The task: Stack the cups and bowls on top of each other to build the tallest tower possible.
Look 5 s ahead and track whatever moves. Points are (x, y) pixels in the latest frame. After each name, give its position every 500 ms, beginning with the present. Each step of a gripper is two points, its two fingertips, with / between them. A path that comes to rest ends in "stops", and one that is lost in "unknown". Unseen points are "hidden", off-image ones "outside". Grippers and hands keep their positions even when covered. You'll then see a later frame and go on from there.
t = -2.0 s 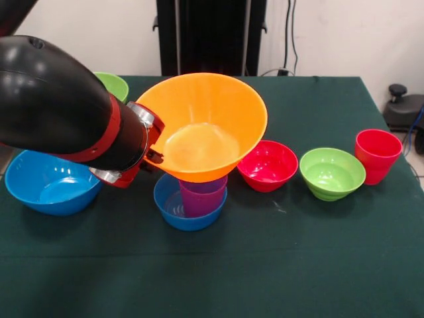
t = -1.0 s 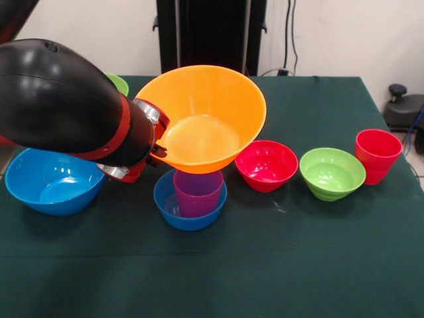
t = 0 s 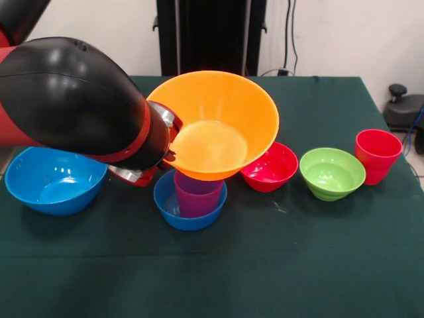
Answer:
large orange bowl: (211, 125) (214, 128) (203, 130) (192, 130) (153, 138) (148, 139) (148, 139) (146, 139) (146, 139) (164, 124) (183, 116)
purple cup: (198, 190) (201, 189) (201, 189) (199, 187) (193, 179) (193, 179) (193, 179) (193, 179) (193, 180) (195, 180) (201, 185)
gripper: (173, 160)/(173, 160) (172, 162)/(172, 162) (162, 165)/(162, 165) (168, 154)/(153, 176) (161, 153)/(146, 176) (161, 153)/(146, 176) (165, 152)/(149, 175) (173, 151)/(159, 174) (177, 151)/(163, 175) (176, 162)/(176, 162) (173, 161)/(173, 161)

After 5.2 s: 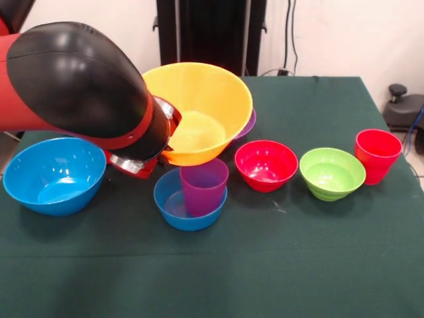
large orange bowl: (191, 113) (197, 109) (199, 111) (207, 118) (210, 123) (207, 125) (208, 125) (214, 124) (212, 124) (207, 125) (201, 126)
gripper: (172, 157)/(172, 157) (171, 151)/(171, 151) (171, 152)/(171, 152) (172, 157)/(172, 157) (167, 160)/(167, 160) (162, 162)/(162, 162) (172, 166)/(172, 166) (180, 164)/(180, 164) (176, 164)/(176, 164) (176, 163)/(175, 165) (189, 151)/(176, 175)

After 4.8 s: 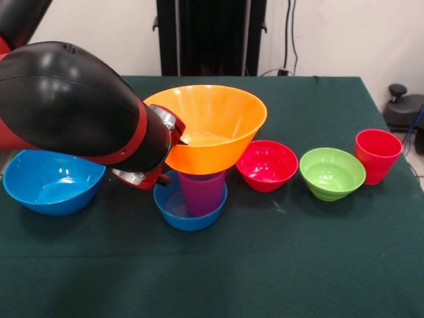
large orange bowl: (203, 127) (199, 126) (199, 126) (199, 126) (207, 125) (230, 119) (270, 150) (271, 191) (255, 191) (242, 189) (235, 191)
purple cup: (202, 187) (201, 186) (201, 186) (201, 186) (202, 187) (210, 185) (219, 182) hidden hidden (168, 153) (175, 156)
small blue bowl: (190, 199) (190, 199) (190, 199) (190, 199) (190, 199) (193, 195) (197, 178) (192, 161) (183, 162) (178, 167) (176, 169)
gripper: (184, 155)/(173, 174) (191, 150)/(178, 174) (193, 149)/(180, 173) (194, 149)/(181, 173) (201, 152)/(189, 176) (221, 162)/(209, 186) (235, 166)/(224, 190) (229, 175)/(218, 197) (213, 179)/(200, 201) (205, 206)/(191, 227) (208, 230)/(194, 253)

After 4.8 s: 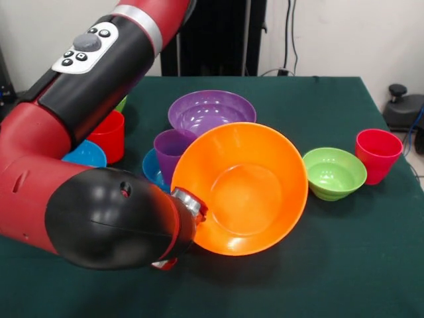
large orange bowl: (239, 189) (230, 194) (223, 203) (219, 209) (220, 209) (228, 204) (235, 199) (238, 197) (239, 200) (240, 205) (243, 209)
small red bowl: hidden (269, 163) (269, 163) (269, 163) (269, 163) (271, 160) (272, 156) stops
gripper: (205, 220)/(191, 243) (214, 249)/(200, 274) (222, 263)/(207, 289) (226, 268)/(211, 294) (226, 271)/(210, 297) (229, 243)/(214, 267) (227, 222)/(212, 244) (238, 223)/(224, 245) (242, 241)/(227, 264) (245, 257)/(229, 282) (243, 262)/(228, 287)

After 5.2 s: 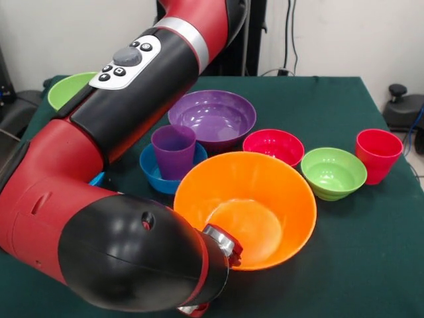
large orange bowl: (245, 211) (254, 223) (252, 225) (245, 222) (222, 170) (190, 75) (129, 6) (85, 14) (90, 54) (108, 88) (119, 82)
gripper: (241, 264)/(226, 288) (235, 277)/(235, 277) (226, 276)/(226, 276) (208, 271)/(208, 271) (187, 220)/(187, 220) (168, 117)/(168, 117) (136, 33)/(136, 33) (88, 28)/(88, 28) (87, 93)/(87, 93) (103, 109)/(103, 109) (97, 107)/(97, 107)

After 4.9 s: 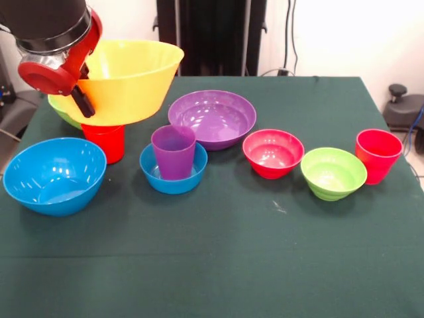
large orange bowl: (114, 81) (131, 83) (155, 81) (169, 72) (173, 61) (168, 58) (164, 70) (164, 74) (166, 76) (171, 80) (177, 95)
gripper: (99, 106)/(99, 106) (112, 113)/(112, 113) (130, 113)/(130, 113) (144, 106)/(144, 106) (143, 95)/(143, 95) (136, 90)/(136, 90) (129, 105)/(129, 105) (132, 110)/(132, 110) (136, 106)/(136, 106) (141, 111)/(141, 111) (150, 126)/(150, 126)

